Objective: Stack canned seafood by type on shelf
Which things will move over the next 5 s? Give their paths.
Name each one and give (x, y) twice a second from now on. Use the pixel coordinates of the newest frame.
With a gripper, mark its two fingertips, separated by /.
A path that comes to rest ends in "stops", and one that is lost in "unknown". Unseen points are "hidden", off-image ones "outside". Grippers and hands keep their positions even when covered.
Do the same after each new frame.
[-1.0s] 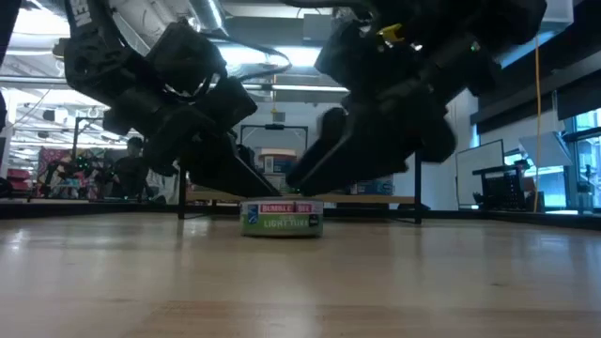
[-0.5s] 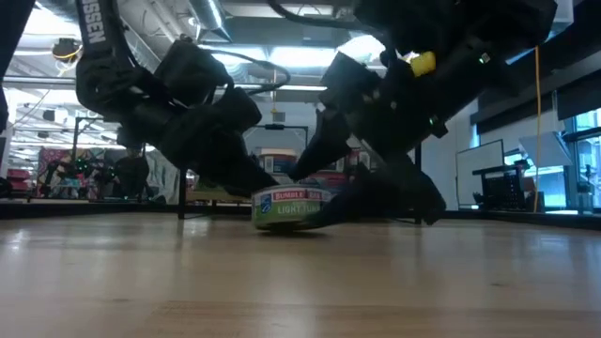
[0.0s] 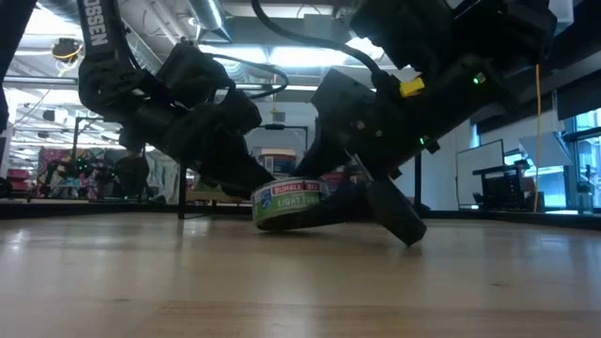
green Bumble Bee tuna can: (290, 204) (284, 180) (278, 157) (262, 127) (263, 150) (268, 160) (271, 159) (273, 161) (274, 164) stops
robot's left gripper: (277, 218)/(272, 212) (272, 200)/(268, 191) (214, 165)/(202, 155) (170, 167)/(156, 154) (169, 172)/(155, 160) (165, 179)/(152, 168) (165, 179)/(152, 168) (165, 179)/(152, 168) (165, 179)/(152, 168) (174, 166)/(161, 156) (179, 118)/(176, 115)
robot's right gripper: (302, 231)/(291, 192) (307, 216)/(300, 194) (303, 172)/(301, 155) (261, 123)/(265, 113) (267, 150)/(271, 140) (271, 167)/(276, 154) (271, 171)/(281, 154) (277, 167)/(286, 151) (276, 164)/(284, 150) (284, 136)/(286, 129) (354, 120)/(353, 120)

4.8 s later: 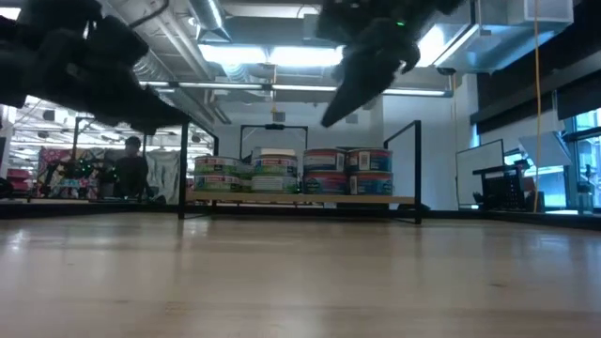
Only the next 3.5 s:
robot's left gripper: (190, 124)/(183, 119) (169, 106)/(167, 104) (164, 97)/(163, 96) (162, 89)/(161, 88) (143, 64)/(143, 64) (145, 69)/(145, 68) stops
robot's right gripper: (323, 126)/(322, 126) (399, 104)/(399, 104) (455, 104)/(455, 104) (469, 95)/(469, 95) (472, 92)/(471, 93) (472, 100)/(471, 101) stops

